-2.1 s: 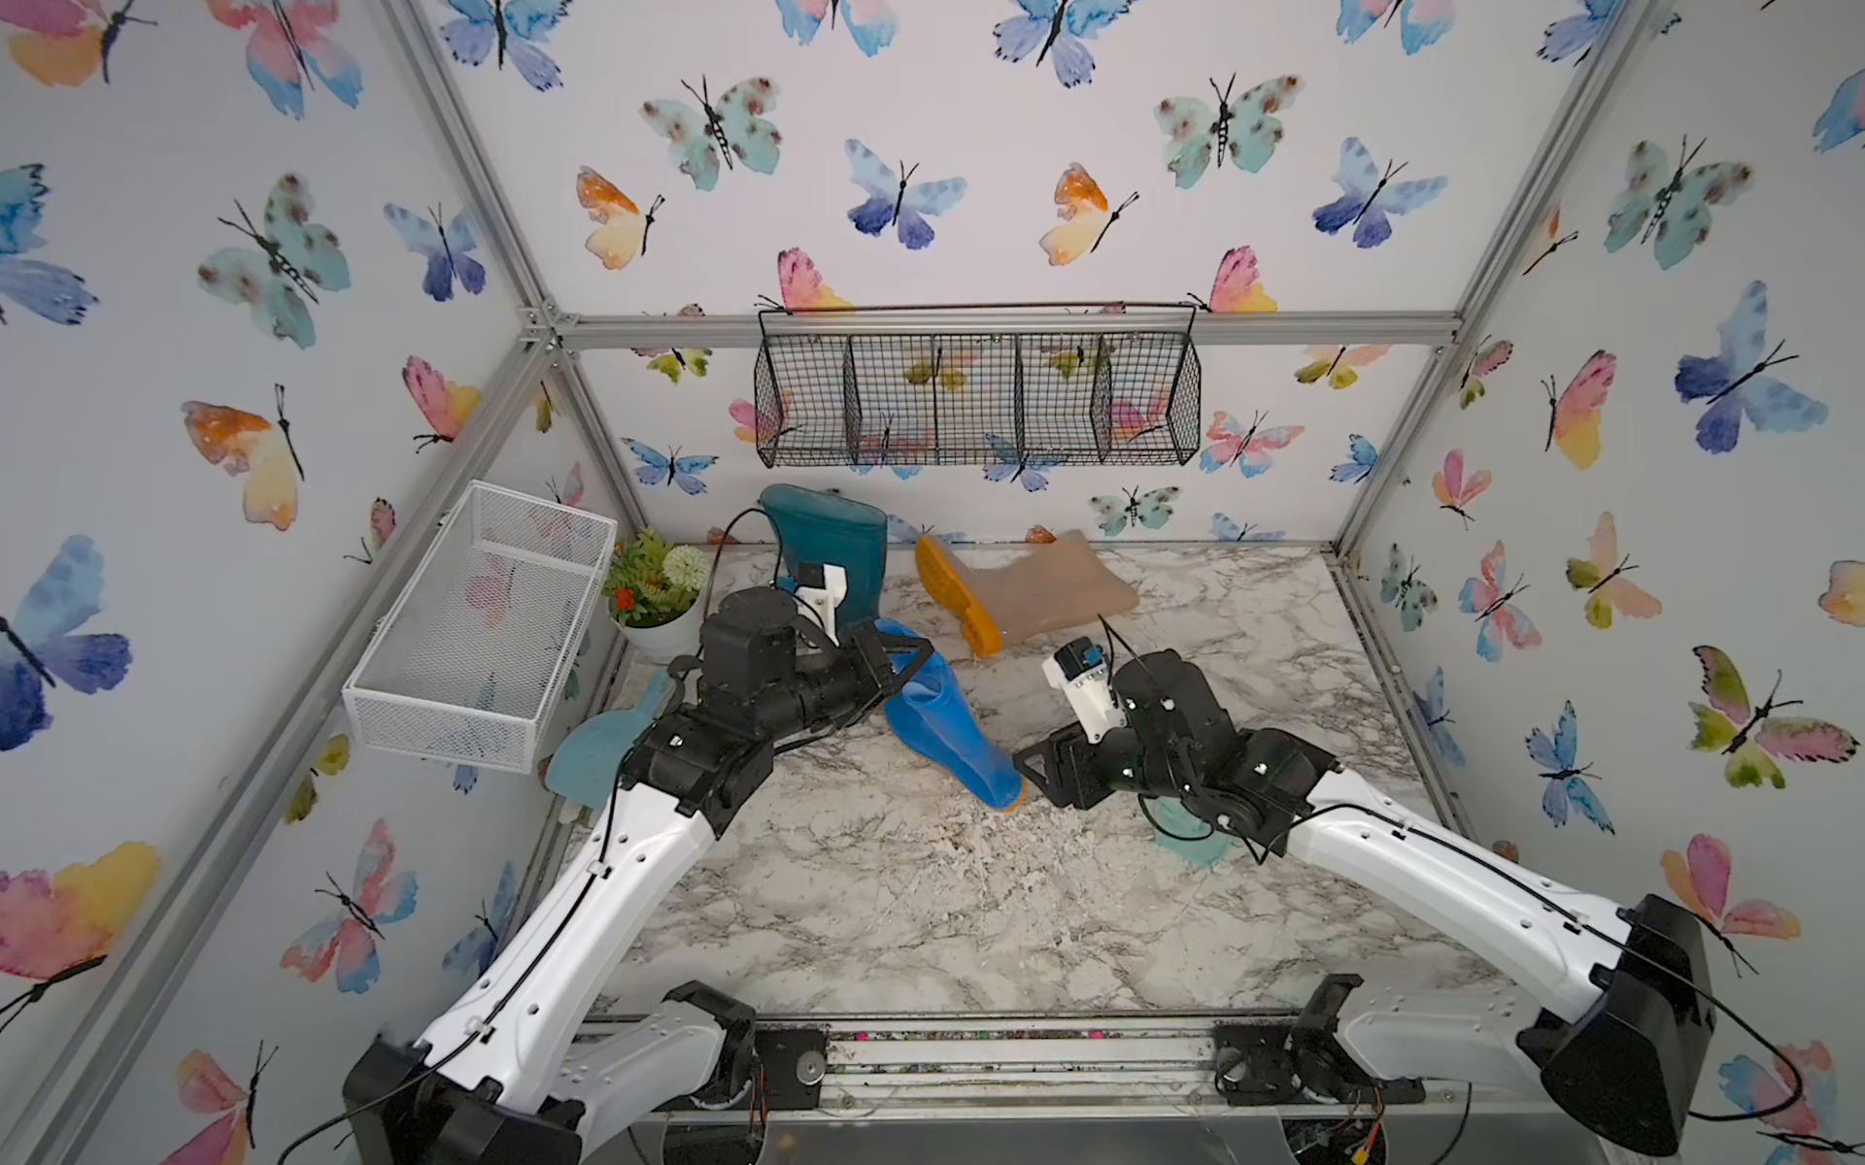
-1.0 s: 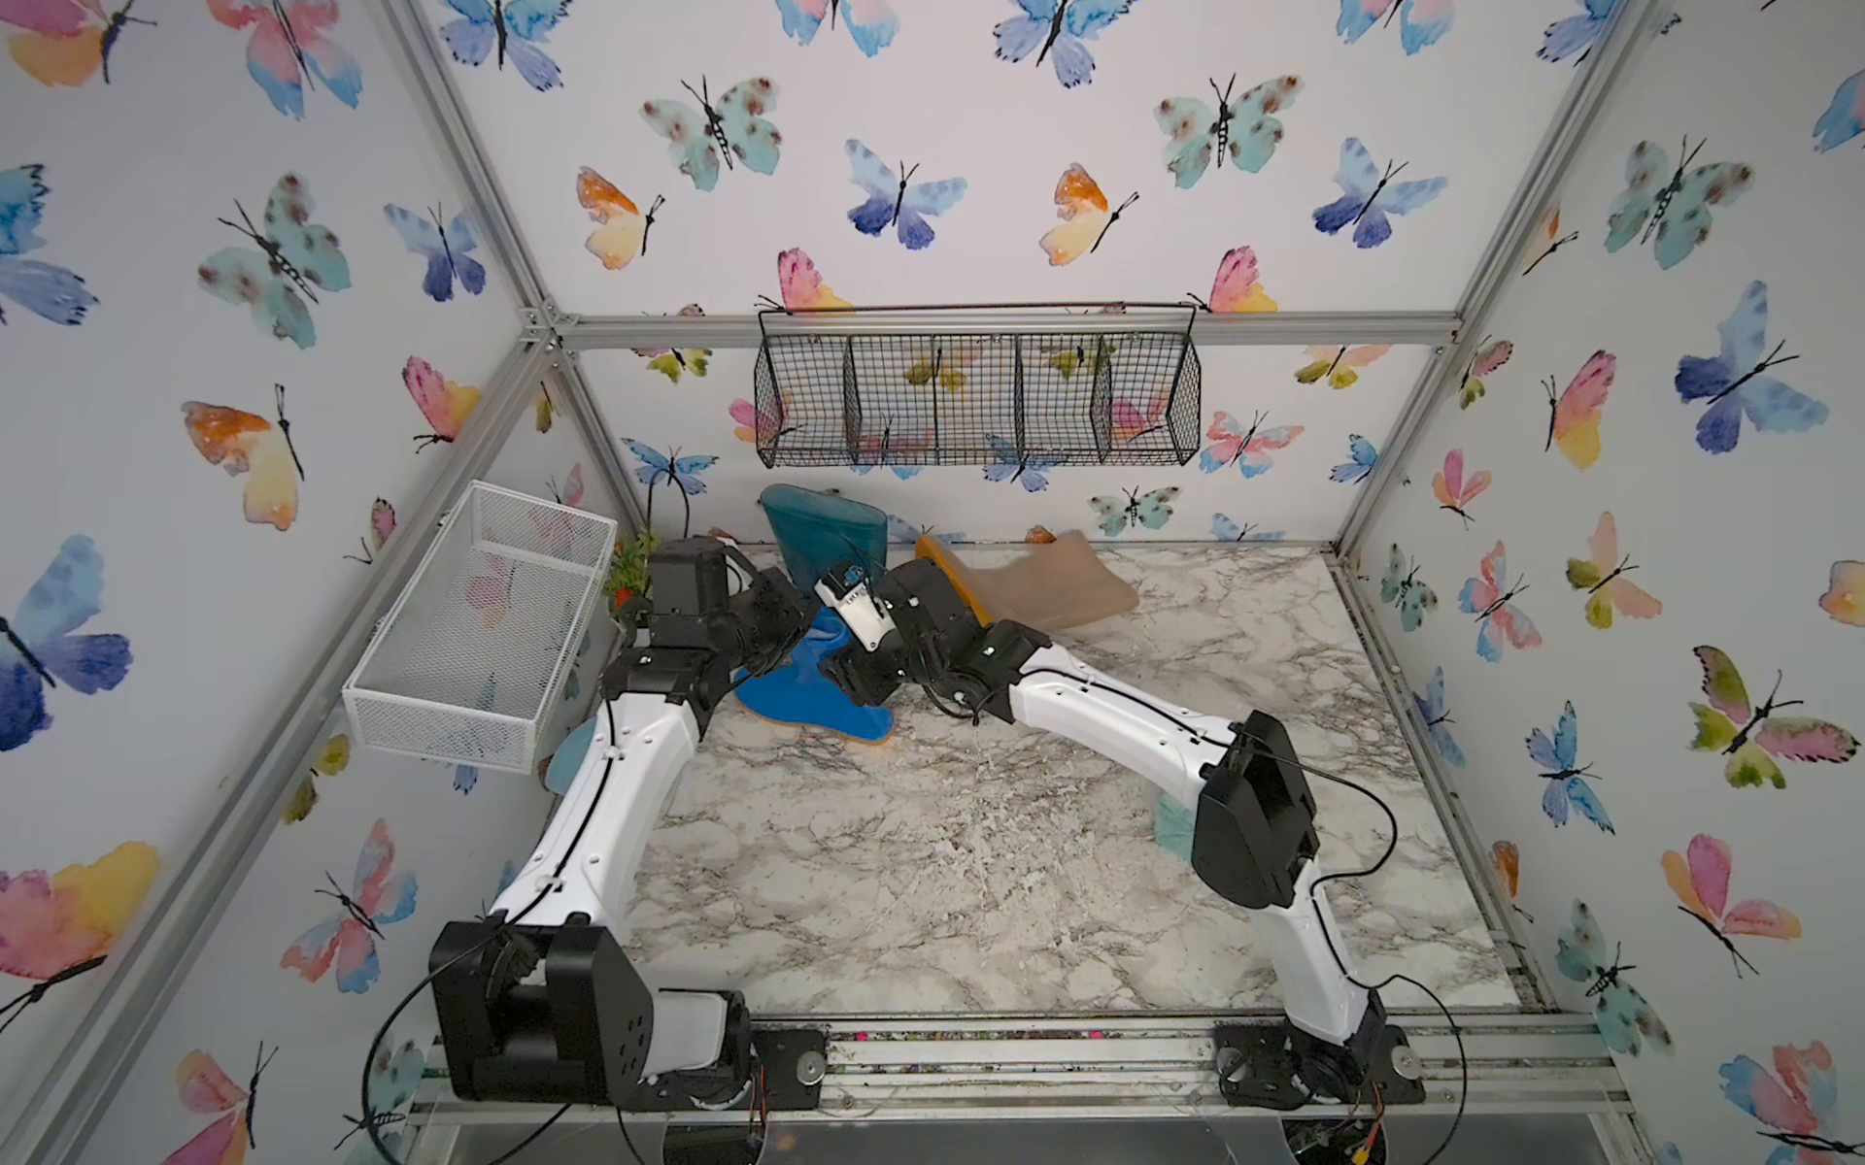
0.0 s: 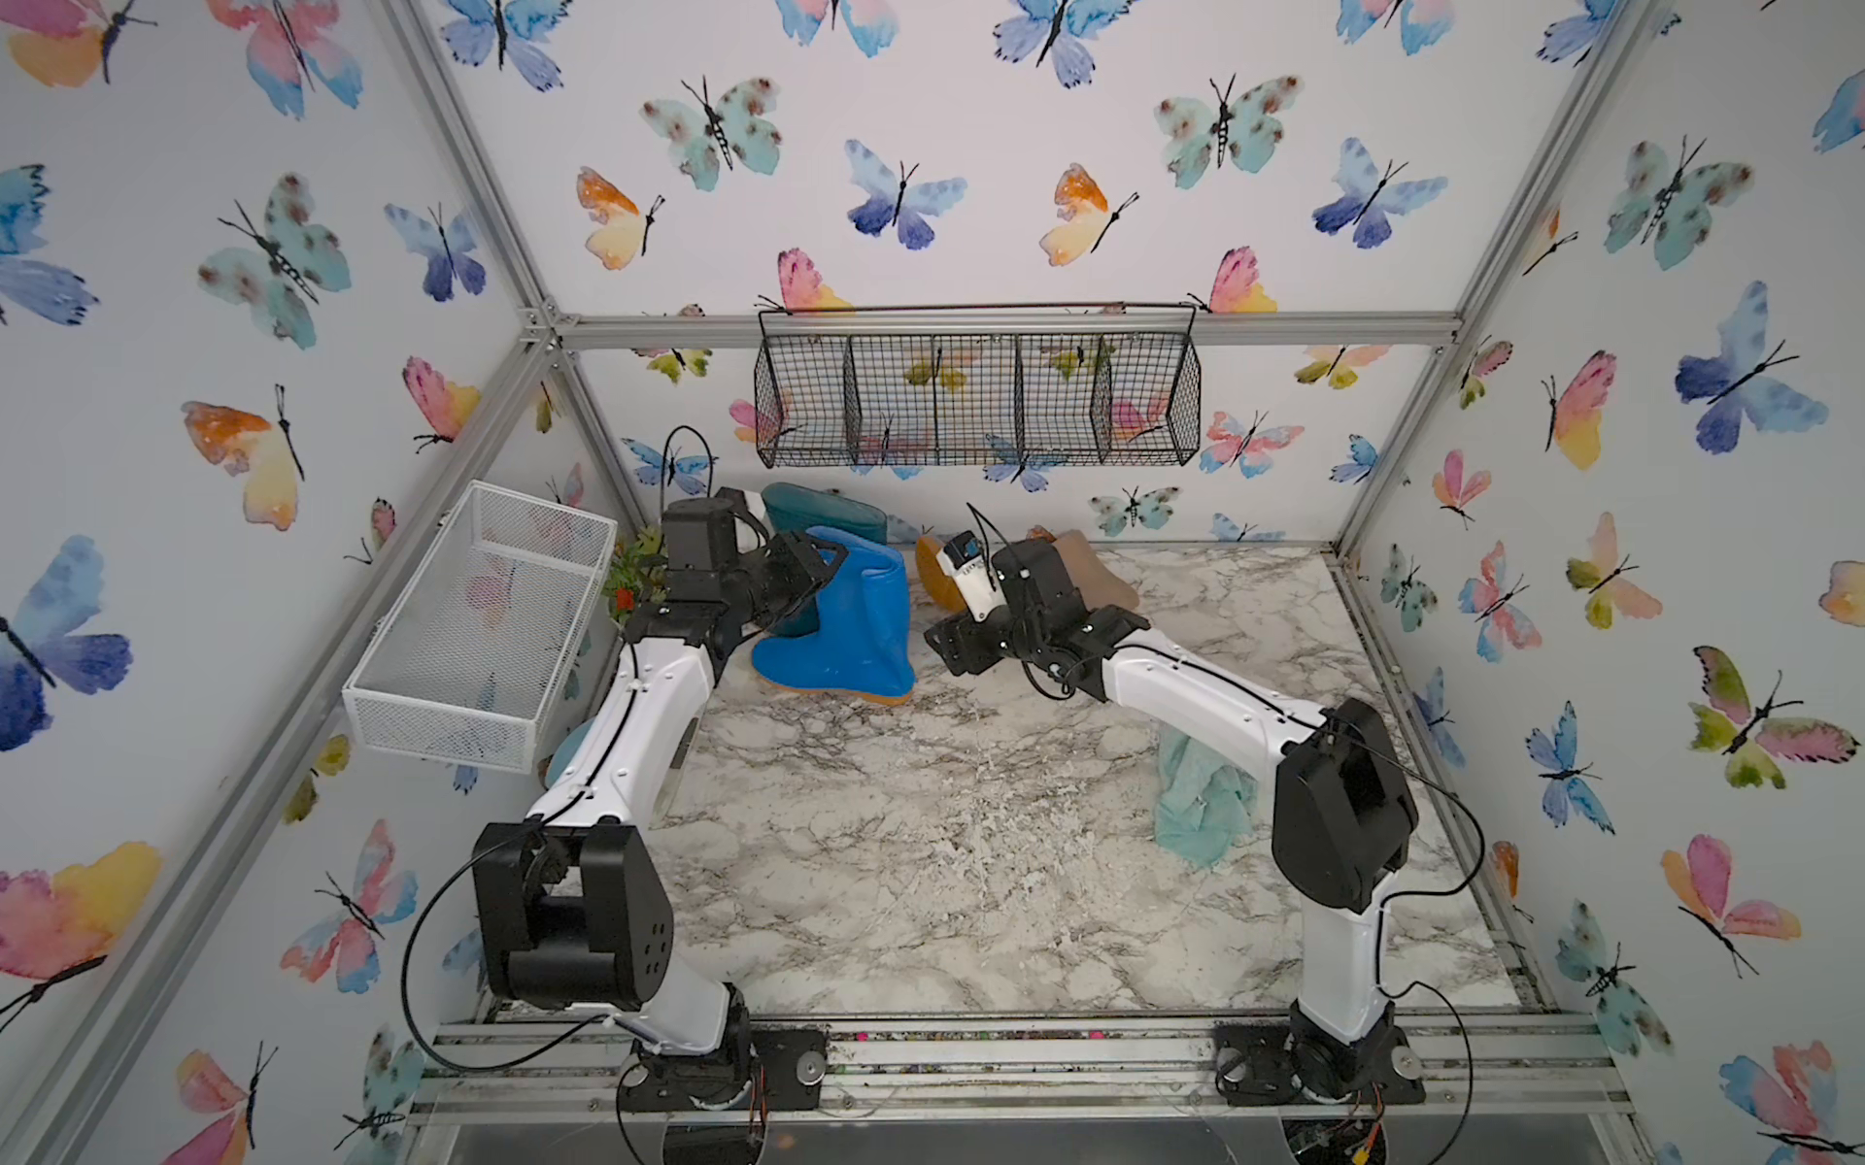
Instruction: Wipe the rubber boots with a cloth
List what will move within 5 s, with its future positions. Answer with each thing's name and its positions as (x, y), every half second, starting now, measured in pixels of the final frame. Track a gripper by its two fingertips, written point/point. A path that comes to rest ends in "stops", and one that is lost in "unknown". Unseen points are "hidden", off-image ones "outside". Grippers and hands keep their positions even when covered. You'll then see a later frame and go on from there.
beige rubber boot with orange sole: (1023, 591) (1023, 591) (1038, 618) (1062, 667) (1055, 719) (1024, 770) (1030, 786) (1035, 786) (1035, 786) (1039, 795) (1046, 809)
mint green cloth: (1203, 798) (1203, 798) (1203, 798) (1203, 798) (1203, 798) (1203, 798) (1203, 798) (1206, 797) (1217, 789) (1166, 789) (1074, 793)
robot's left gripper: (819, 567)/(838, 547) (810, 573)/(837, 550) (796, 644)/(832, 622) (817, 693)/(851, 670) (864, 737)/(898, 715) (859, 754)/(890, 727) (873, 775)/(906, 750) (895, 807)/(931, 784) (917, 822)/(955, 800) (970, 824)/(997, 814) (960, 846)/(978, 842)
robot's right gripper: (926, 636)/(968, 610) (963, 593)/(1009, 581) (963, 618)/(991, 612) (1014, 685)/(1030, 682) (1004, 740)/(1020, 738) (965, 791)/(988, 787) (1085, 709)/(1150, 714) (1163, 772)/(1228, 797) (1198, 793)/(1215, 800) (1225, 750)/(1230, 752) (1099, 733)/(1104, 733)

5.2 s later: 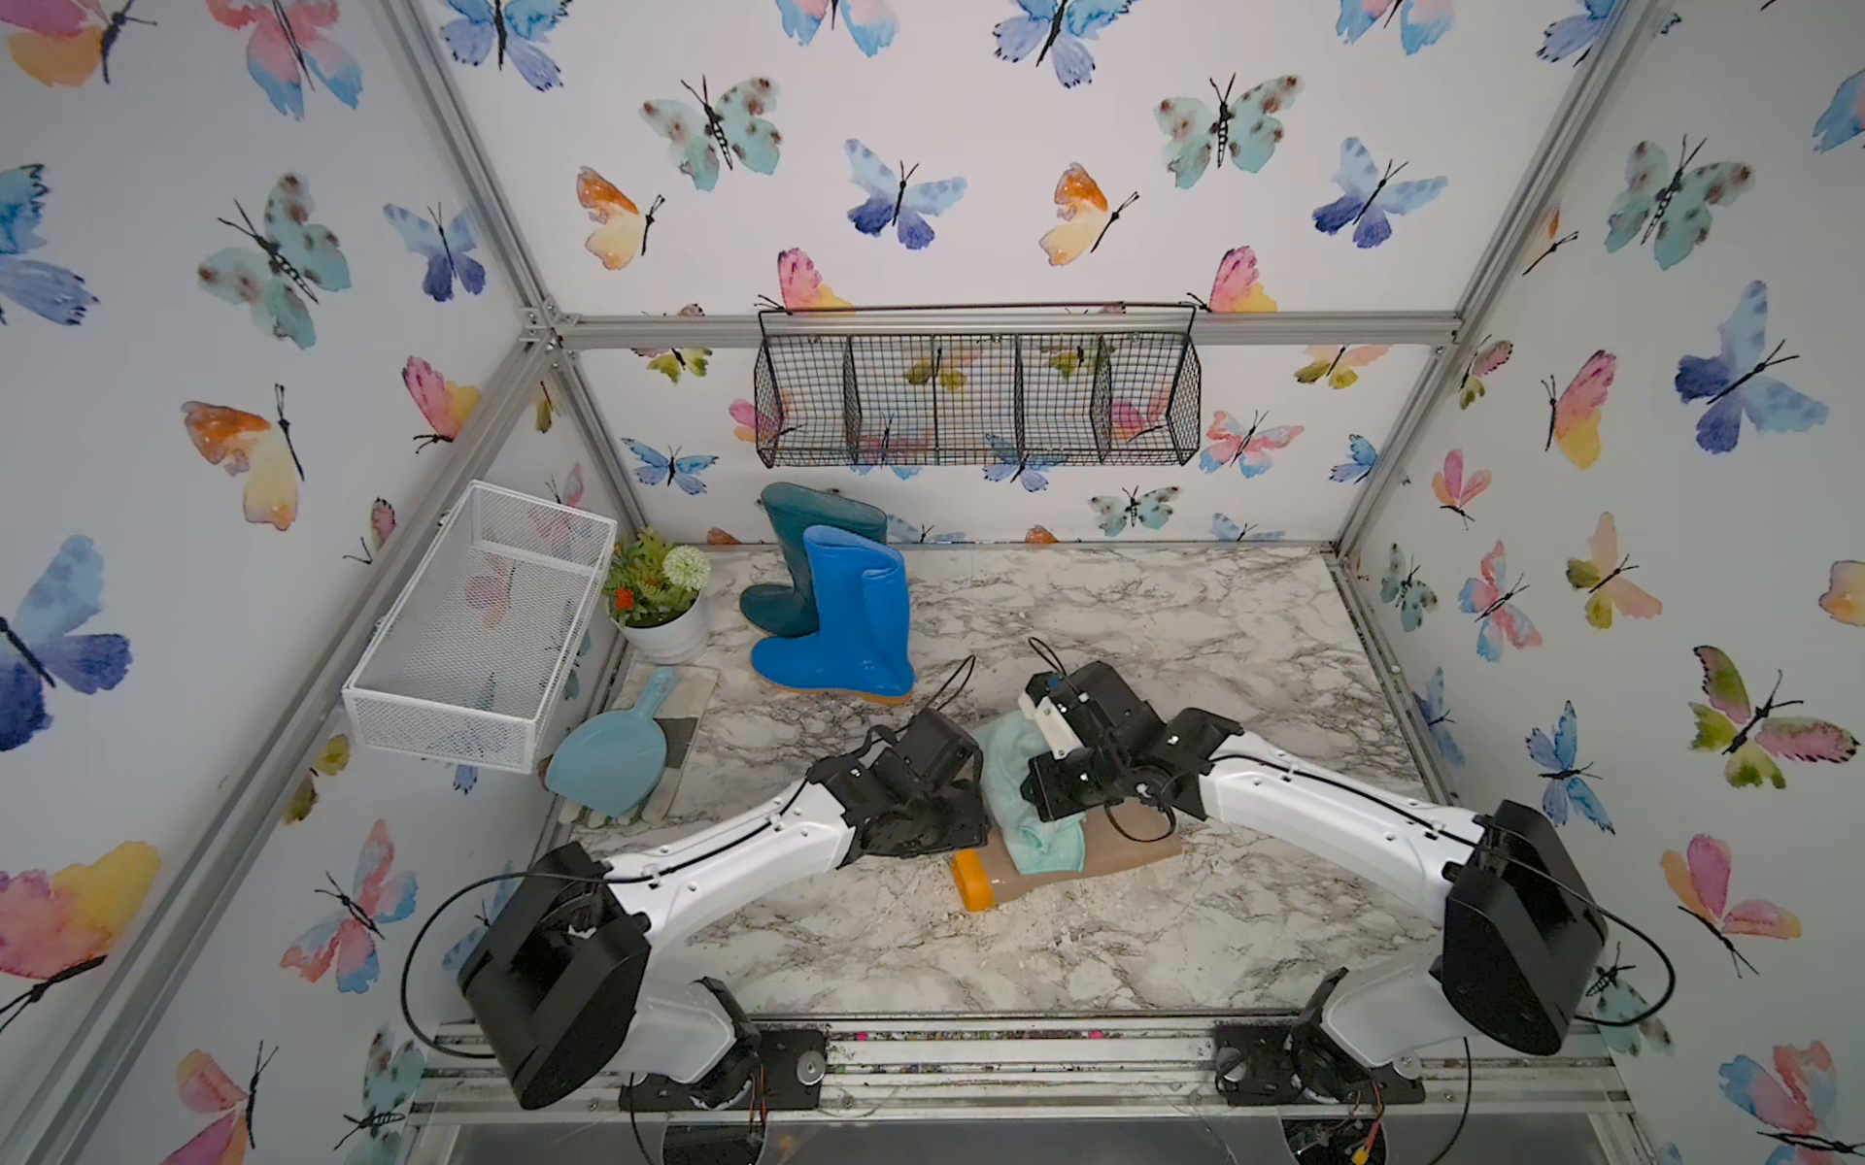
mint green cloth: (1032, 795) (1013, 820) (1047, 814) (1056, 800) (1052, 791) (1052, 793) (1044, 805) (1061, 810) (1079, 804) (1092, 801) (1069, 799)
robot's right gripper: (1025, 790)/(1030, 789) (980, 834)/(1012, 821) (999, 823)/(1004, 821) (1024, 804)/(1030, 803) (1077, 796)/(1083, 797) (991, 811)/(996, 811) (1082, 784)/(1088, 785) (1007, 823)/(1025, 819) (1100, 791)/(1105, 792) (1037, 805)/(1085, 803) (1062, 807)/(1067, 806)

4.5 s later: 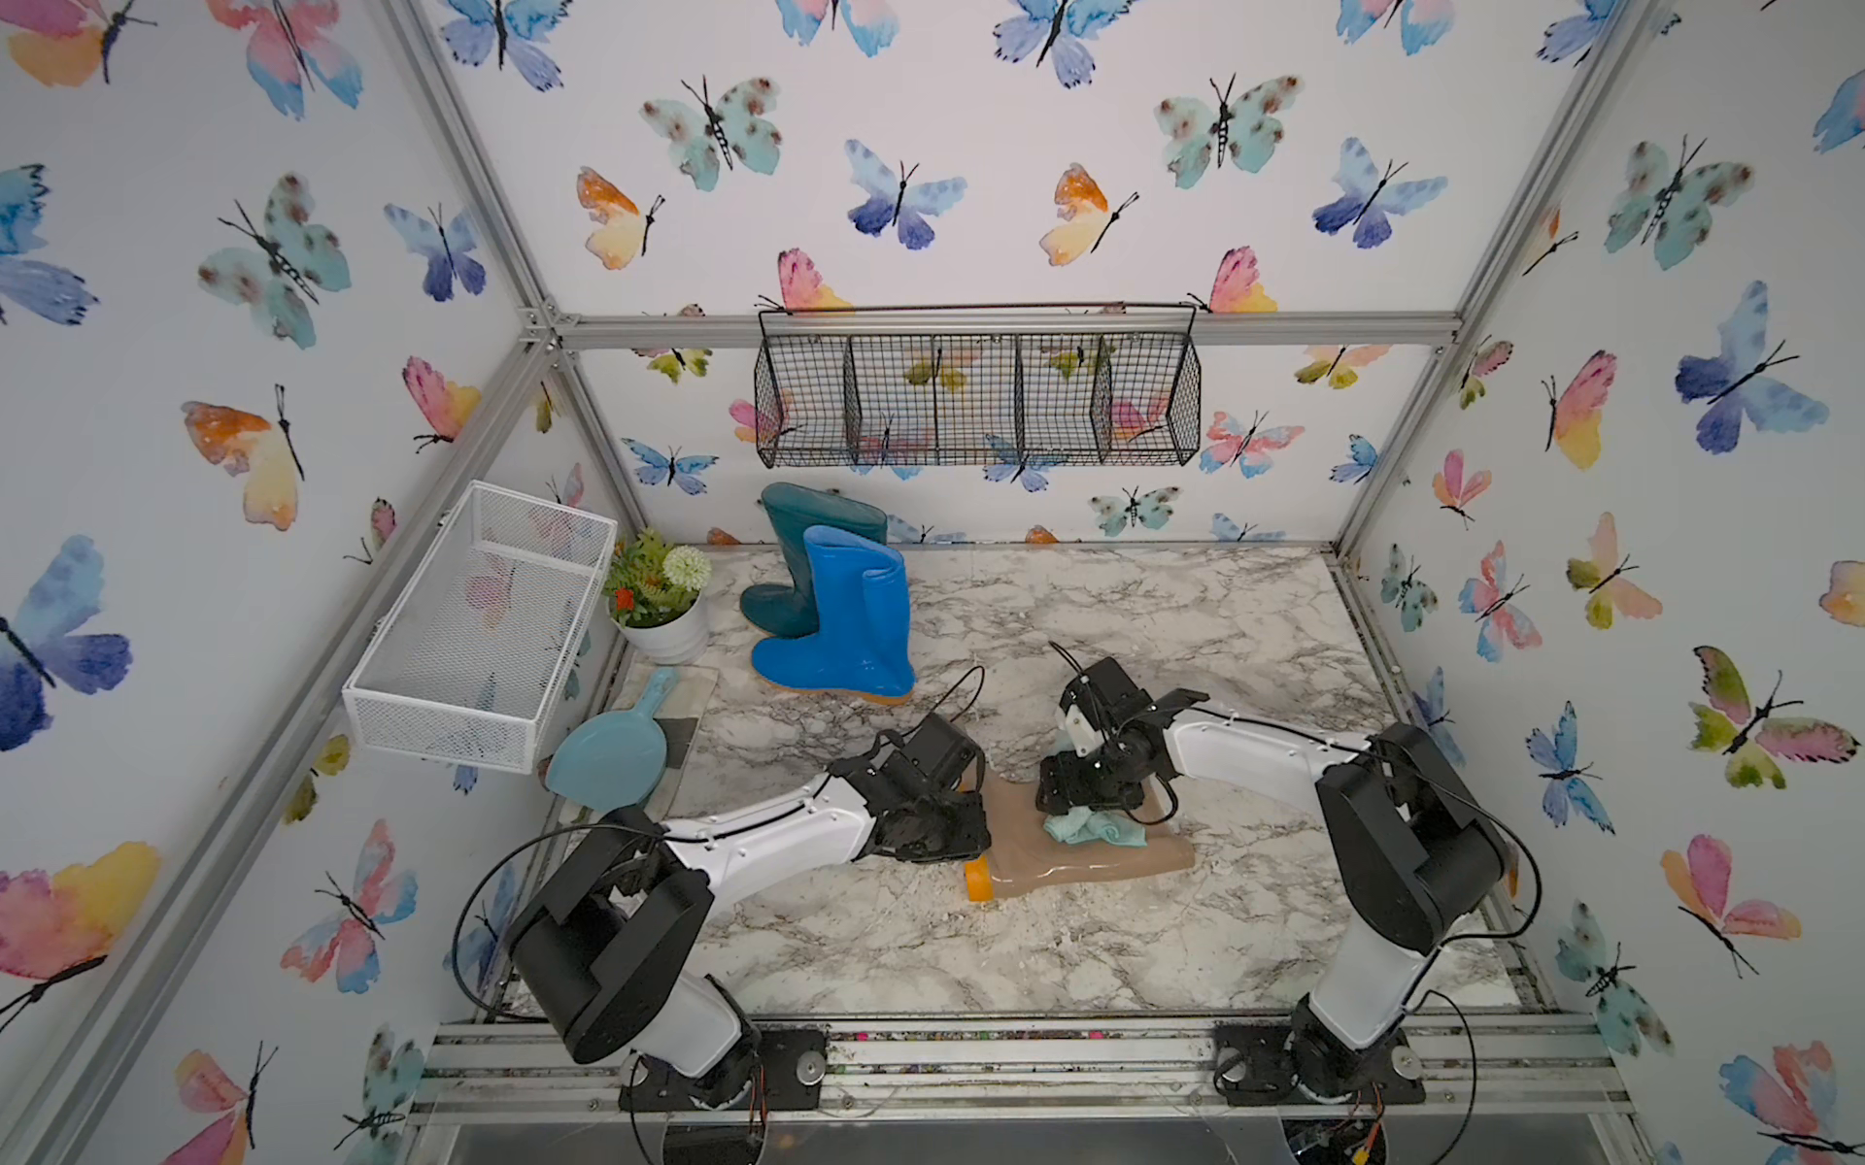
mint green cloth: (1093, 801) (1067, 799) (1101, 779) (1043, 793) (1034, 789) (1068, 780) (1091, 790) (1103, 791) (1050, 821) (1099, 827) (1052, 829)
robot's right gripper: (1036, 807)/(1085, 804) (1057, 806)/(1062, 806) (1029, 788)/(1034, 788) (1038, 791)/(1043, 791) (1135, 748)/(1140, 749) (992, 819)/(996, 818) (1109, 794)/(1114, 795) (1033, 799)/(1039, 798) (1051, 814)/(1056, 814) (1108, 825)/(1113, 826) (997, 836)/(1002, 835)

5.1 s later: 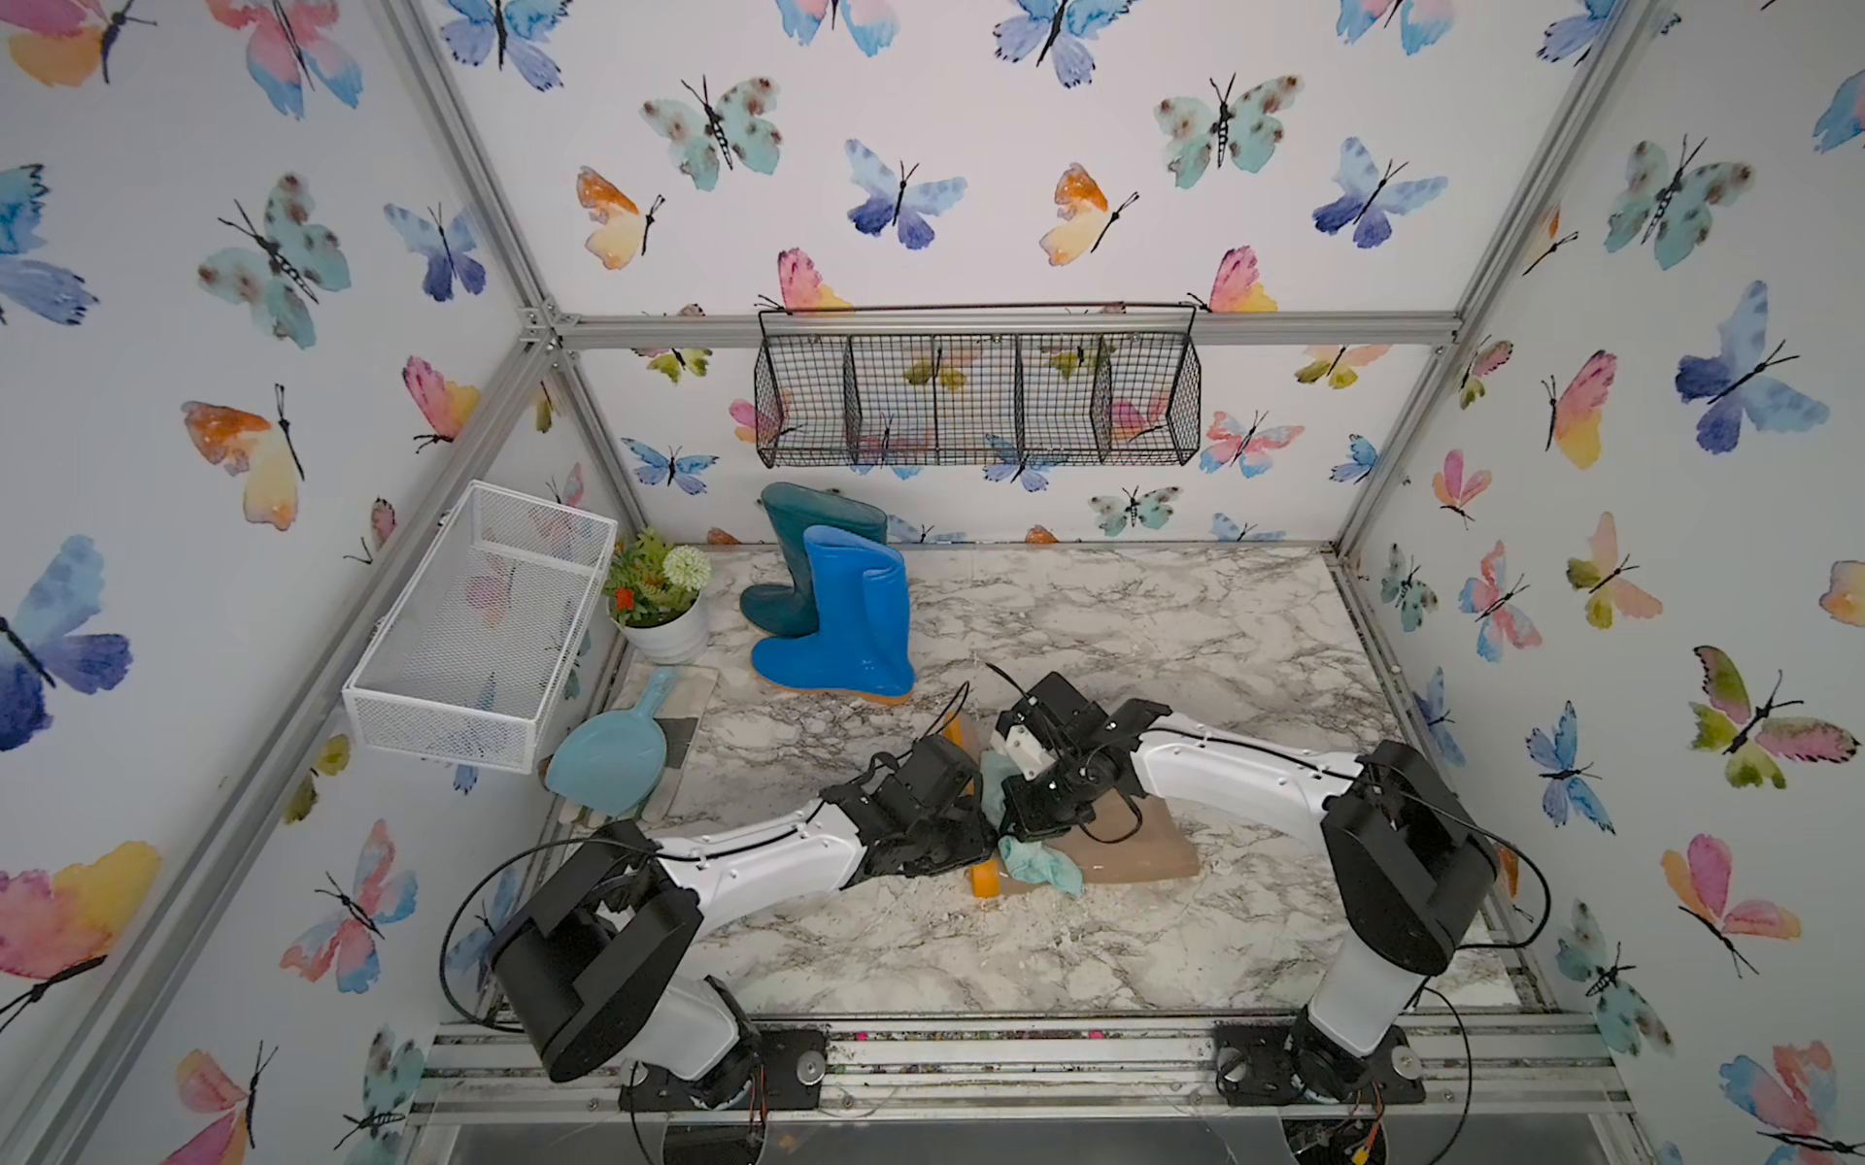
mint green cloth: (1026, 830) (1037, 828) (1084, 810) (1065, 824) (1076, 842) (1123, 852) (1132, 857) (1122, 859) (1055, 848) (1103, 853) (1071, 853)
robot's right gripper: (1006, 833)/(1011, 832) (1088, 830)/(1094, 831) (1088, 819)/(1093, 819) (1032, 844)/(1037, 843) (1103, 855)/(1109, 856) (1102, 855)/(1107, 855) (1043, 863)/(1049, 863) (1110, 857)/(1115, 858) (1079, 844)/(1085, 844) (1092, 873)/(1097, 873) (1046, 868)/(1052, 868)

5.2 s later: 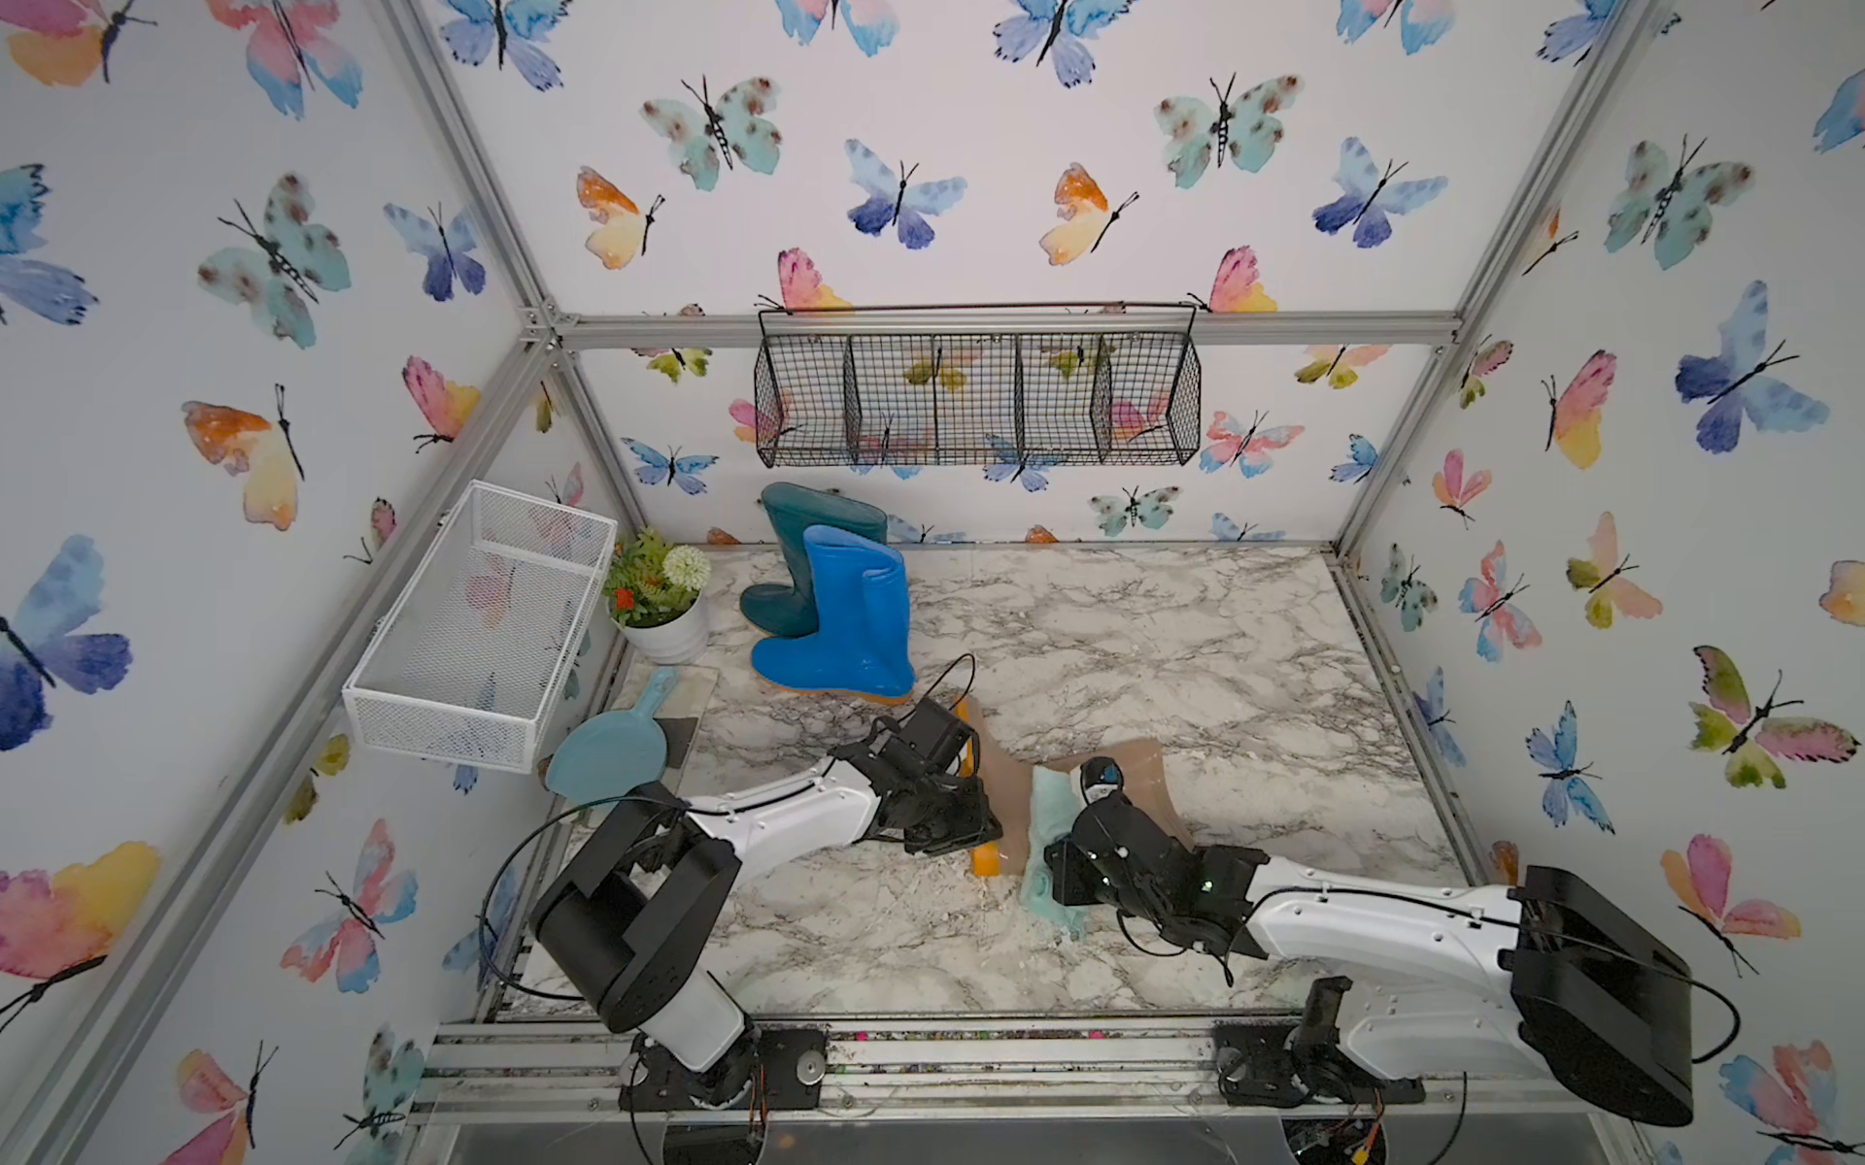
beige rubber boot with orange sole: (1058, 801) (1055, 804) (1056, 805) (1058, 807) (1056, 809) (1049, 813) (1046, 813) (1051, 814) (1066, 829) (1075, 837) (1081, 842)
mint green cloth: (1058, 853) (1139, 871) (1058, 854) (1125, 842) (1069, 893) (1129, 843) (1033, 730) (1006, 756) (1010, 779) (1018, 791) (1026, 794)
robot's left gripper: (978, 841)/(998, 835) (978, 839)/(997, 834) (976, 840)/(995, 835) (973, 835)/(992, 831) (974, 836)/(992, 831) (936, 826)/(981, 828) (914, 863)/(954, 860) (963, 856)/(989, 850) (958, 855)/(973, 857) (970, 848)/(985, 852) (973, 847)/(988, 851)
robot's right gripper: (1049, 851)/(1054, 851) (1126, 860)/(1131, 861) (1043, 849)/(1049, 849) (1150, 830)/(1156, 832) (1100, 891)/(1106, 892) (1131, 826)/(1138, 829) (1001, 713)/(1006, 716) (1002, 727)/(1007, 729) (1013, 804)/(1018, 805) (1003, 724)/(1008, 725) (998, 748)/(1002, 750)

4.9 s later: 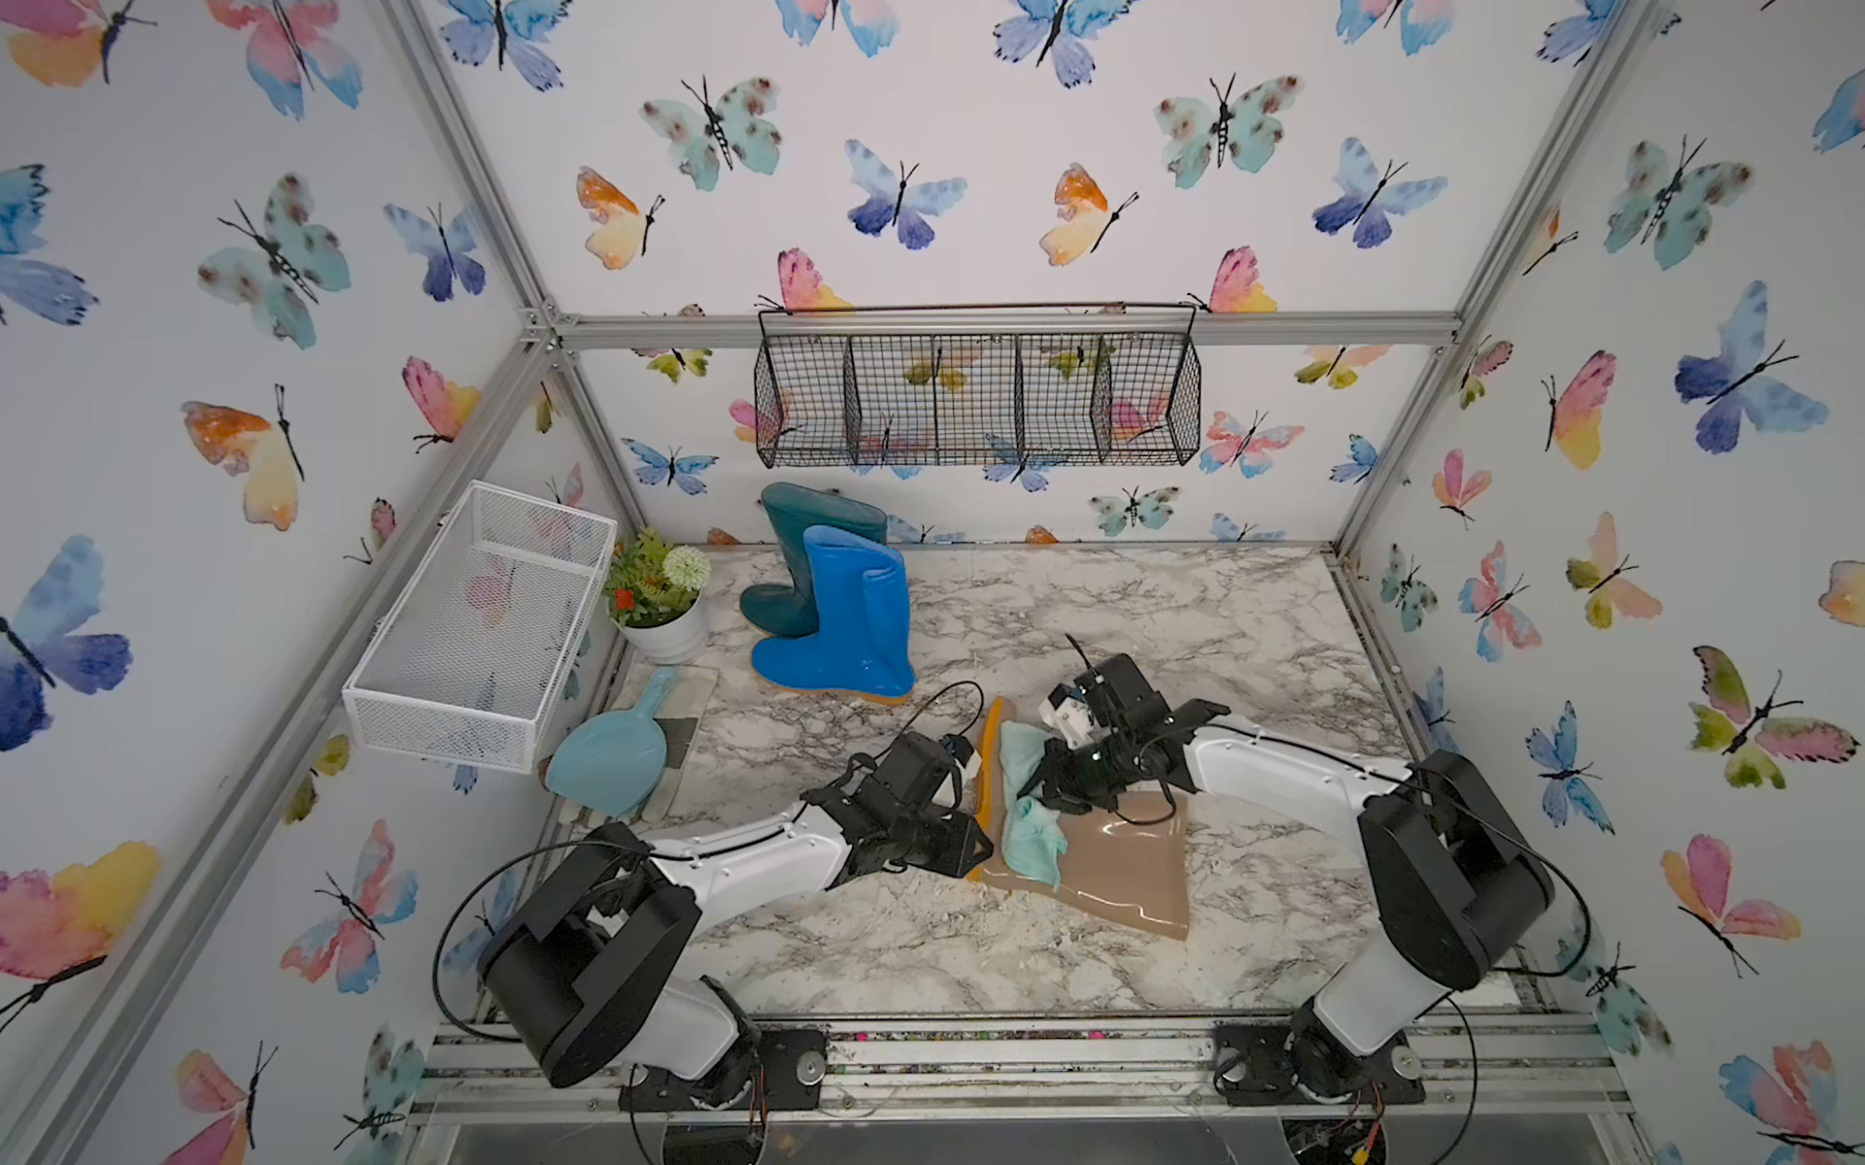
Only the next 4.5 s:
beige rubber boot with orange sole: (1081, 842) (1081, 842) (1078, 842) (1078, 837) (1076, 820) (1080, 824) (1085, 821) (1077, 807) (1069, 792) (1125, 693)
mint green cloth: (1029, 807) (1017, 743) (1014, 783) (1001, 753) (1014, 746) (1110, 781) (1231, 736) (1291, 750) (1279, 772) (1271, 781)
robot's left gripper: (972, 847)/(988, 852) (972, 847)/(987, 851) (973, 847)/(988, 850) (972, 848)/(988, 851) (974, 838)/(990, 841) (982, 830)/(998, 834) (993, 786)/(1039, 816) (1140, 860)/(1166, 920) (1163, 875)/(1165, 879) (1187, 611)/(1190, 613)
robot's right gripper: (1020, 798)/(1024, 799) (1012, 740)/(1016, 742) (983, 728)/(987, 730) (1003, 789)/(1007, 791) (993, 708)/(997, 710) (1125, 784)/(1130, 788) (1246, 708)/(1251, 712) (1294, 760)/(1299, 764) (1288, 763)/(1293, 767) (1276, 776)/(1281, 780)

